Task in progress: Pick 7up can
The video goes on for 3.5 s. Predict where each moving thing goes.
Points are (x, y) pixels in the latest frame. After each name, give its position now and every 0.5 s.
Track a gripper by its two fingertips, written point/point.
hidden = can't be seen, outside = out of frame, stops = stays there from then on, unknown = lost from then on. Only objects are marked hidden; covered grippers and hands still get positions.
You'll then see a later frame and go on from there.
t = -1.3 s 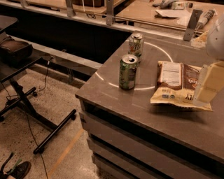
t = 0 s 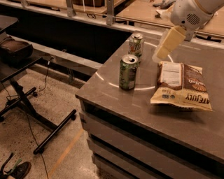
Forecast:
silver-green 7up can: (136, 48) (136, 48) (136, 48) (136, 48) (136, 48) (136, 48) (135, 47) (137, 43)
robot gripper: (156, 60)/(162, 15) (149, 59)/(159, 20) (142, 57)/(156, 25) (137, 55)/(153, 29) (133, 52)/(149, 33) (130, 49)/(140, 34) (128, 45)/(134, 36) (131, 40)/(137, 31)

